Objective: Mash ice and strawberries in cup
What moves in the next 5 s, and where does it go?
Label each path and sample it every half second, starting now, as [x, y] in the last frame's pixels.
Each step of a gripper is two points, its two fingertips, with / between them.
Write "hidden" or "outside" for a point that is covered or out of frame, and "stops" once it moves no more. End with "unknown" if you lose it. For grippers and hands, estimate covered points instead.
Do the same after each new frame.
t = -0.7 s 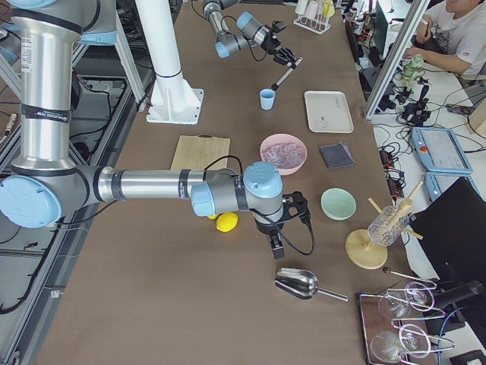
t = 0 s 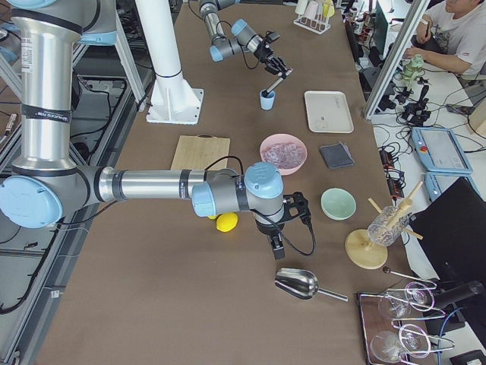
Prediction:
steel muddler with black tip: [277, 83] [285, 76] [289, 66] [287, 50] [285, 34] [282, 25] [278, 30] [274, 34] stops
robot's left gripper: [288, 77]/[286, 79] [290, 78]/[288, 80] [310, 57]/[308, 59] [312, 30]/[312, 30] [295, 26]/[296, 27] [286, 27]/[286, 29] [282, 33]/[282, 35] [285, 32]/[284, 36] [294, 2]/[295, 6] outside outside
robot's right gripper: [270, 228]/[278, 254] [270, 230]/[278, 256] [270, 230]/[278, 256] [277, 231]/[285, 257] [274, 234]/[281, 262] [278, 230]/[286, 257] [275, 228]/[284, 254] [276, 230]/[284, 257] [273, 235]/[280, 263] [273, 238]/[279, 266] [278, 238]/[285, 266]

